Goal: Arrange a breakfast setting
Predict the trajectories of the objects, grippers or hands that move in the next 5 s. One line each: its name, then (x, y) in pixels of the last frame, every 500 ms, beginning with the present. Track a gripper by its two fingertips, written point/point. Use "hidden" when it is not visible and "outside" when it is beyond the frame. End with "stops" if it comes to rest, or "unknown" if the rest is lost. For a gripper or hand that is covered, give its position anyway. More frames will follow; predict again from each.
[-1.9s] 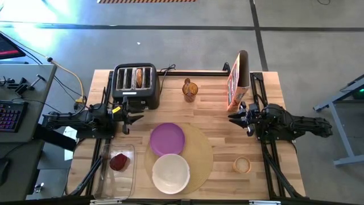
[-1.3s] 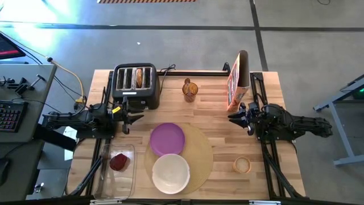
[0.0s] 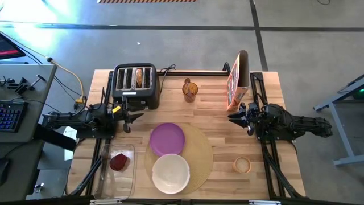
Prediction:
robot's left gripper: (143, 110)/(144, 113) (142, 107)/(142, 114) (137, 95)/(138, 101) (139, 83)/(142, 88) (135, 70)/(141, 73) (138, 67)/(143, 70) (138, 67)/(143, 70) (137, 71)/(143, 73) (135, 72)/(140, 74) (137, 75)/(142, 77) (138, 76)/(142, 77)
robot's right gripper: (229, 120)/(228, 117) (229, 118)/(228, 115) (230, 117)/(229, 115) (234, 114)/(233, 112) (235, 111)/(234, 109) stops

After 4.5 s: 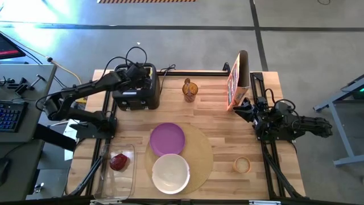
bagel half: hidden hidden hidden hidden (137, 72) (139, 71) (148, 79) (154, 92) (160, 106) (163, 120) (166, 129)
robot's left gripper: (137, 75)/(142, 77) (138, 76)/(142, 77) (139, 76)/(141, 76) (138, 73)/(140, 74) (136, 70)/(138, 71) (135, 69)/(137, 69) (146, 75)/(147, 76) (153, 89)/(154, 91) (159, 106)/(159, 108) (164, 120)/(163, 123) (165, 131)/(164, 133)

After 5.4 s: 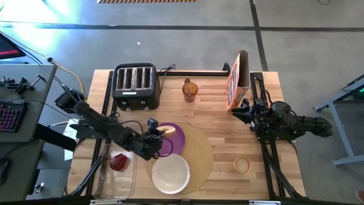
robot's left gripper: (166, 132)/(165, 134) (167, 134)/(167, 136) (167, 132)/(167, 134) (167, 131)/(167, 133) (167, 131)/(167, 135) (167, 134)/(166, 139) (166, 137)/(165, 142) (168, 130)/(168, 135) (175, 114)/(176, 119) (179, 92)/(182, 98) (178, 77)/(180, 82)

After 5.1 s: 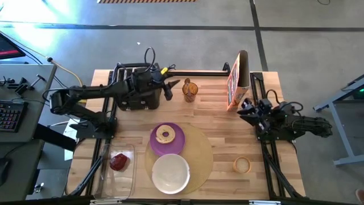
robot's left gripper: (177, 74)/(180, 79) (182, 66)/(185, 71) (184, 66)/(187, 70) (186, 72)/(188, 76) (186, 75)/(188, 79) (186, 77)/(189, 81) (187, 78)/(188, 81) (187, 78)/(188, 80) (188, 79)/(190, 82) (189, 81)/(189, 82) (190, 82)/(190, 82)
robot's right gripper: (241, 116)/(238, 113) (251, 114)/(248, 111) (243, 110)/(240, 106) (235, 112)/(232, 108) (236, 117)/(233, 114) (236, 117)/(233, 114) (236, 117)/(233, 114) (236, 117)/(233, 114) (237, 120)/(234, 117) stops

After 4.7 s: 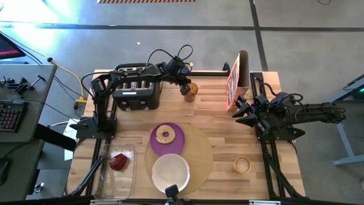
purple plastic utensil: (188, 89) (188, 89) (188, 89) (189, 87) (190, 89) (195, 107) (201, 127) (205, 139) stops
robot's left gripper: (189, 81)/(190, 82) (190, 82)/(190, 82) (189, 80)/(189, 80) (187, 74)/(187, 74) (188, 78)/(188, 78) (193, 96)/(193, 96) (201, 116)/(201, 116) (205, 127)/(205, 127) stops
robot's right gripper: (236, 120)/(233, 117) (236, 121)/(233, 117) (236, 121)/(233, 117) (235, 121)/(232, 118) (233, 126)/(230, 122) (222, 134)/(220, 129) (213, 134)/(212, 129) (209, 143)/(208, 139) (205, 144)/(205, 140) stops

